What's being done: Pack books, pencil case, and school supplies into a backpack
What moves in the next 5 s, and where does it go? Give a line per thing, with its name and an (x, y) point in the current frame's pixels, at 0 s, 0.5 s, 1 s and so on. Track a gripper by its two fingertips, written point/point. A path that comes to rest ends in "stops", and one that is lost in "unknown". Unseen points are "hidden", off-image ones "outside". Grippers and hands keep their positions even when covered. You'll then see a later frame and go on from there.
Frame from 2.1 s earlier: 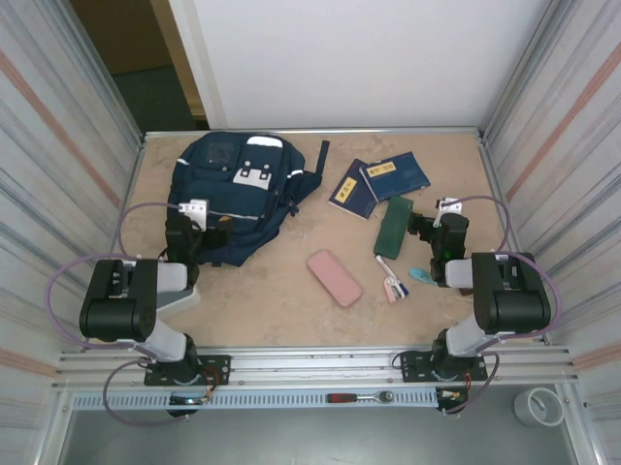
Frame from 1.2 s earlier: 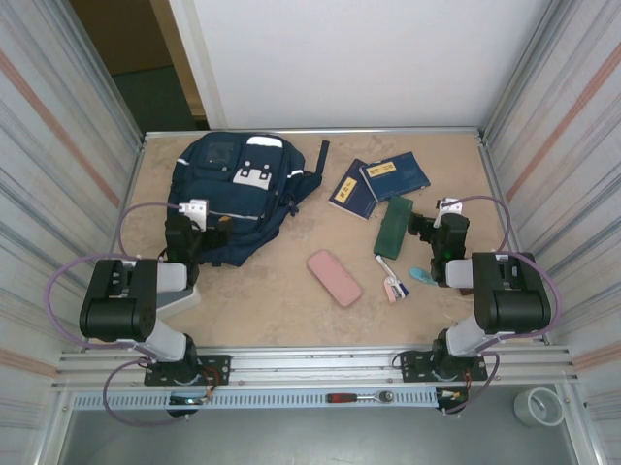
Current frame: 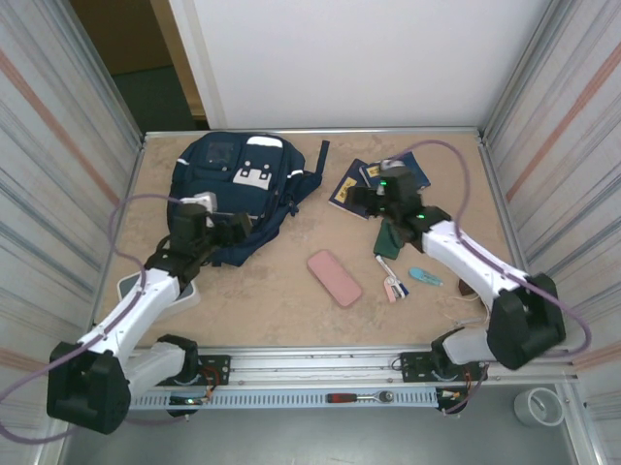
navy backpack: (241, 194) (239, 194) (238, 194) (240, 194) (256, 193) (264, 192) (259, 193) (252, 194) (247, 193) stops
left gripper: (249, 217)/(247, 235) (260, 212)/(259, 230) (241, 211)/(241, 226) (240, 221)/(243, 231) (257, 226)/(259, 233) (249, 207)/(252, 214) (246, 209)/(248, 219) (258, 233)/(257, 247) (264, 268)/(260, 284) (270, 260)/(262, 282) (270, 250)/(263, 270)
right gripper: (348, 190)/(349, 206) (317, 204)/(321, 221) (300, 176)/(304, 190) (289, 177)/(294, 185) (305, 174)/(308, 180) (304, 187)/(307, 192) (301, 200)/(304, 205) (307, 204)/(310, 210) (311, 200)/(314, 206) (307, 193)/(310, 199) (306, 192)/(309, 198)

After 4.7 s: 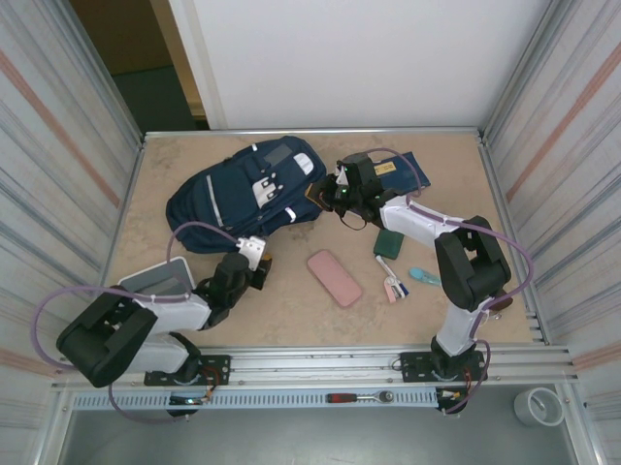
navy backpack: (246, 196) (246, 196) (246, 196) (252, 192) (262, 190) (273, 191) (277, 193) (277, 194) (278, 197) stops
left gripper: (272, 255)/(263, 277) (269, 247)/(264, 265) (261, 242)/(260, 248) (247, 246)/(248, 251) (248, 247)/(248, 253) (270, 248)/(270, 254) (282, 249)/(282, 255) (267, 249)/(267, 255) (273, 251)/(273, 256) (287, 252)/(286, 258) (285, 252)/(284, 258)
right gripper: (306, 192)/(309, 198) (306, 192)/(309, 198) (307, 193)/(310, 199) (314, 191)/(316, 197) (326, 188)/(329, 193) (343, 183)/(355, 196) (326, 205)/(346, 222) (327, 208)/(336, 216) (331, 207)/(345, 217) (333, 209)/(357, 223) (310, 221)/(321, 229)

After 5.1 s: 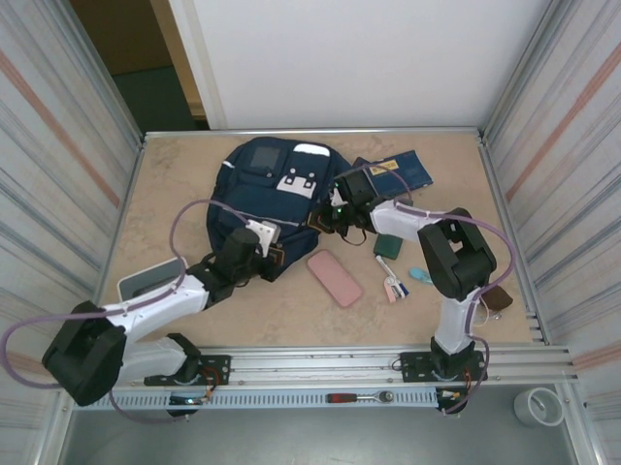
navy backpack: (277, 201) (274, 194) (250, 199) (250, 199) (249, 197) (248, 195) (247, 193) (248, 188) (249, 189) (250, 196) (252, 196)
left gripper: (283, 251)/(282, 257) (244, 241)/(244, 247) (268, 249)/(268, 255) (269, 249)/(269, 255) (267, 248)/(268, 253) (264, 245)/(264, 251) (260, 243)/(261, 249) (231, 240)/(234, 246) (214, 235)/(217, 244) (240, 220)/(239, 241) (295, 215)/(291, 229)
right gripper: (309, 221)/(313, 227) (310, 199)/(314, 204) (298, 188)/(316, 199) (300, 208)/(308, 215) (301, 217)/(305, 223) (302, 220)/(306, 225) (303, 222)/(307, 228) (310, 210)/(313, 216) (312, 208)/(318, 214) (310, 215)/(324, 224) (337, 206)/(342, 220)

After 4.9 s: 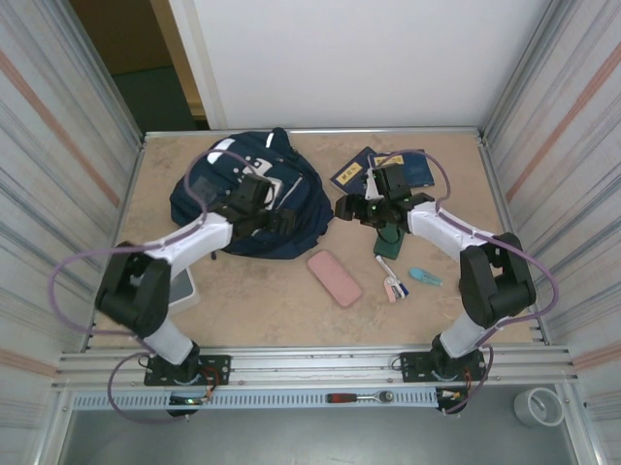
teal-blue book with yellow label: (401, 170) (401, 170) (401, 170) (401, 170) (401, 170) (386, 167) (376, 165) (370, 171) (361, 182) stops
dark navy book with yellow label: (365, 175) (365, 175) (365, 175) (365, 175) (365, 175) (364, 176) (364, 176) (354, 182) (339, 191) stops
left gripper: (296, 215)/(292, 231) (292, 216)/(287, 225) (258, 180)/(257, 187) (268, 187)/(264, 198) (277, 194)/(272, 210) (294, 199)/(286, 216) (304, 201)/(296, 218) (311, 200)/(304, 217) (319, 198)/(313, 215) (351, 191)/(345, 206) (356, 195)/(351, 207)
right gripper: (336, 205)/(341, 219) (343, 210)/(347, 223) (352, 213)/(357, 225) (378, 190)/(387, 204) (404, 167)/(416, 183) (395, 171)/(408, 186) (384, 167)/(397, 180) (372, 167)/(386, 180) (350, 181)/(365, 193) (372, 168)/(391, 182) (369, 173)/(388, 183)

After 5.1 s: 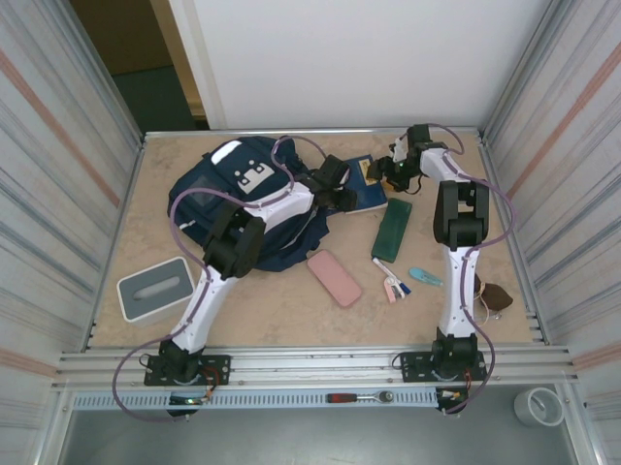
teal-blue book with yellow label: (359, 184) (360, 183) (361, 181) (362, 181) (360, 183) (359, 186) (358, 189) (359, 193) (354, 201) (326, 212) (295, 217)
dark navy book with yellow label: (336, 193) (338, 192) (340, 192) (342, 192) (344, 191) stops
left gripper: (355, 196)/(350, 207) (356, 195)/(351, 207) (357, 195)/(352, 207) (352, 196)/(347, 208) (328, 205)/(322, 218) (303, 214)/(297, 227) (288, 219)/(281, 231) (291, 223)/(286, 232) (285, 215)/(282, 223) (268, 193)/(266, 200) (256, 176)/(255, 184)
right gripper: (368, 174)/(386, 184) (373, 174)/(386, 182) (377, 173)/(385, 179) (381, 173)/(385, 178) (379, 177)/(382, 182) (377, 181)/(380, 186) (376, 185)/(379, 190) (376, 188)/(379, 193) (371, 195)/(374, 201) (342, 204)/(345, 210) (297, 204)/(301, 210)

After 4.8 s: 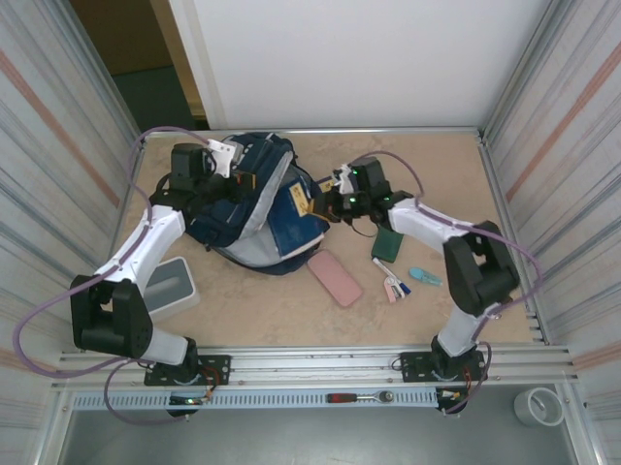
navy backpack: (251, 203) (251, 204) (249, 205) (239, 203) (232, 201) stops
dark navy book with yellow label: (348, 190) (348, 190) (348, 190) (348, 190) (348, 190) (348, 190) (348, 189) (347, 190) (349, 190) (350, 171) (321, 163)
left gripper: (255, 176)/(254, 184) (257, 176)/(256, 183) (254, 181)/(252, 191) (261, 189)/(258, 203) (297, 196)/(292, 213) (336, 197)/(330, 213) (347, 198)/(341, 212) (342, 196)/(338, 209) (342, 193)/(338, 205) (337, 183)/(334, 198) (321, 182)/(318, 200)
right gripper: (309, 207)/(311, 213) (281, 199)/(284, 206) (302, 187)/(306, 199) (340, 186)/(342, 202) (356, 180)/(361, 194) (362, 170)/(372, 182) (359, 169)/(374, 179) (360, 172)/(371, 180) (371, 176)/(377, 181) (376, 163)/(379, 168) (348, 159)/(351, 164)

